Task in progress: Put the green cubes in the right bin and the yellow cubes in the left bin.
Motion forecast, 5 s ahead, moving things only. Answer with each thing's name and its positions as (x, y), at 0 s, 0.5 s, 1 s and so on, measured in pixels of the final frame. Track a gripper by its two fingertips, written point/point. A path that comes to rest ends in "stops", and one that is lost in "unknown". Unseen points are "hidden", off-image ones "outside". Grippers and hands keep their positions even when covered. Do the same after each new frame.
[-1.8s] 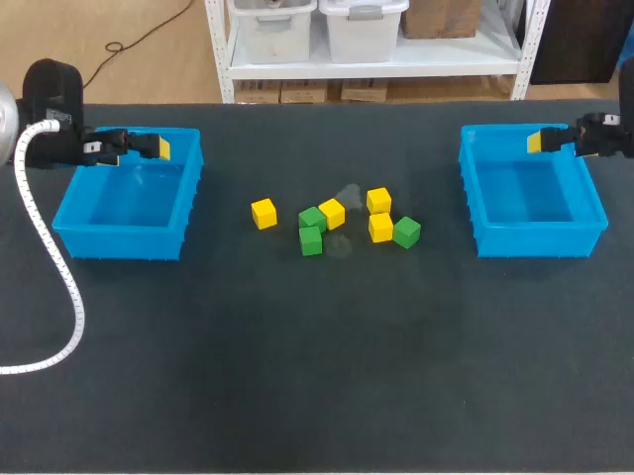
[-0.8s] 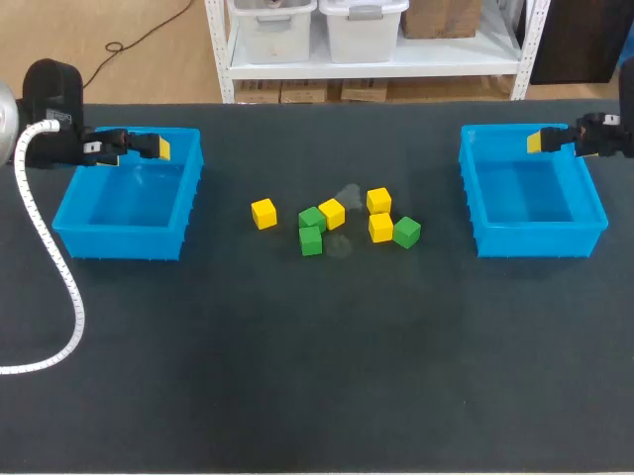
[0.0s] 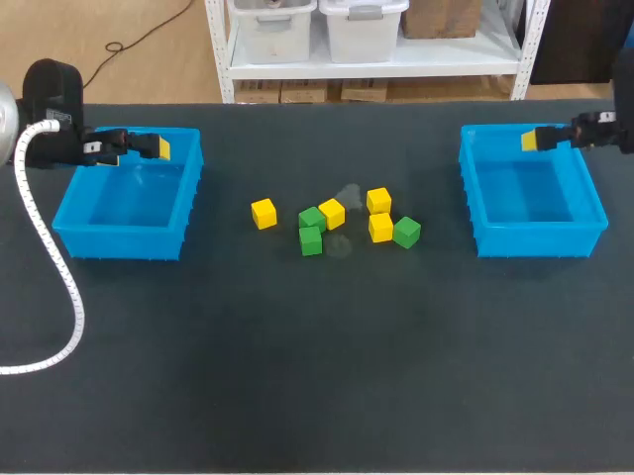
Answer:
green cube: (407, 233) (407, 233) (407, 233) (407, 233) (407, 233) (407, 233) (412, 219) (424, 183) (453, 154) (512, 176) (509, 215)
right gripper: (523, 142)/(572, 143) (479, 175)/(520, 136) (438, 215)/(477, 171) (421, 233)/(455, 188) (404, 246)/(436, 201) (394, 250)/(427, 207) (398, 237)/(429, 198) (415, 195)/(440, 165) (449, 158)/(469, 140) (496, 145)/(527, 138) (436, 168)/(485, 150)

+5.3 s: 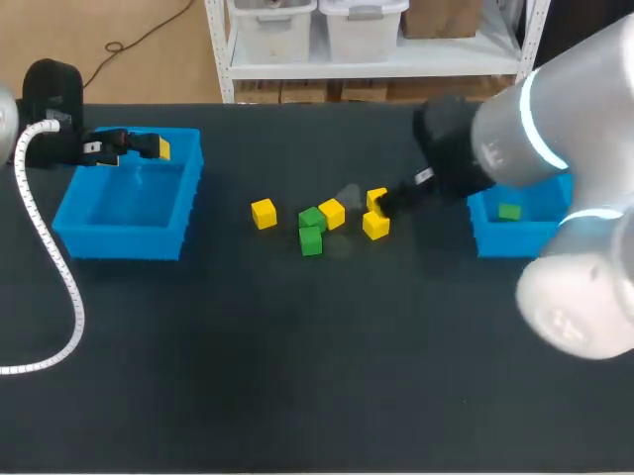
green cube: (311, 240) (311, 240) (311, 240) hidden hidden (311, 240) (311, 240) (310, 241) (309, 241) hidden (491, 162)
right gripper: (377, 209)/(426, 178) (337, 229)/(388, 206) (296, 250)/(349, 233) (277, 258)/(335, 246) (275, 256)/(336, 246) (276, 248)/(339, 240) (274, 247)/(339, 238) (284, 249)/(332, 240) (309, 214)/(335, 210) (375, 166)/(403, 162) (475, 156)/(506, 156)

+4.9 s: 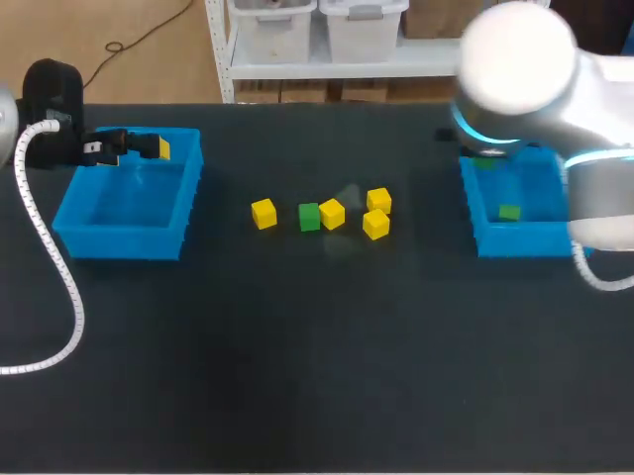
green cube: (484, 155) (518, 191) (522, 193) hidden hidden hidden hidden hidden hidden hidden hidden
right gripper: (471, 155)/(498, 153) (493, 160)/(538, 164) (386, 147)/(450, 144) (348, 184)/(401, 164) (309, 220)/(352, 184) (308, 219)/(336, 186) (308, 219)/(320, 189) (313, 206)/(316, 184) (328, 186)/(332, 175) (315, 209)/(316, 197) (306, 212)/(308, 199)

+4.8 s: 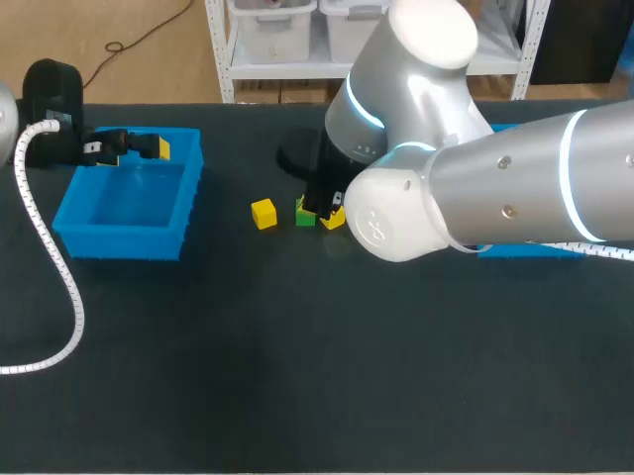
green cube: (306, 212) (306, 212) (306, 212) (306, 212) (306, 212) (306, 212) (306, 205) (312, 175) (401, 135) (481, 131) (488, 162)
right gripper: (305, 213)/(308, 200) (307, 210)/(309, 198) (304, 198)/(307, 188) (305, 201)/(308, 190) (309, 218)/(314, 180) (304, 234)/(310, 188) (301, 221)/(307, 188) (306, 186)/(315, 161) (392, 136)/(410, 117) (474, 131)/(496, 118) (472, 148)/(503, 143)

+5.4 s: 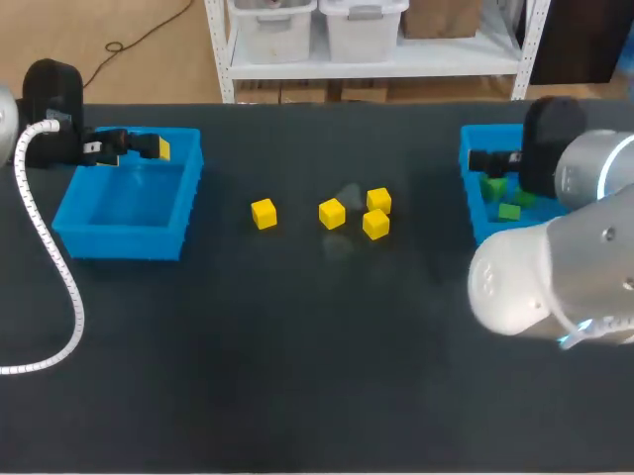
yellow cube: (263, 214) (263, 214) (263, 214) (263, 214) (263, 214) (263, 214) (263, 214) (260, 206) (219, 165) (137, 169) (131, 217)
left gripper: (168, 150)/(118, 159) (175, 143)/(124, 148) (217, 160)/(166, 148) (259, 176)/(209, 147) (269, 200)/(223, 171) (280, 224)/(236, 194) (282, 231)/(247, 205) (275, 219)/(251, 199) (230, 178)/(209, 159) (151, 168)/(119, 152) (196, 186)/(150, 165)
right gripper: (471, 161)/(508, 163) (464, 168)/(499, 172) stops

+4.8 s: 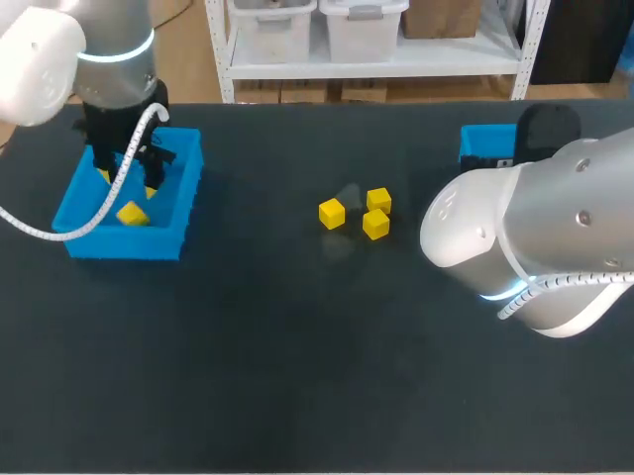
yellow cube: (332, 214) (332, 214) (332, 214) (323, 208) (282, 180) (240, 153) (166, 171) (115, 205) (105, 216) stops
left gripper: (151, 195)/(108, 180) (265, 172)/(213, 142) (315, 223)/(277, 185) (335, 222)/(300, 187) (293, 193)/(263, 165) (250, 165)/(226, 144) (180, 166)/(148, 155) (184, 174)/(131, 158) (276, 186)/(222, 159) (337, 197)/(290, 165) (364, 202)/(319, 168)

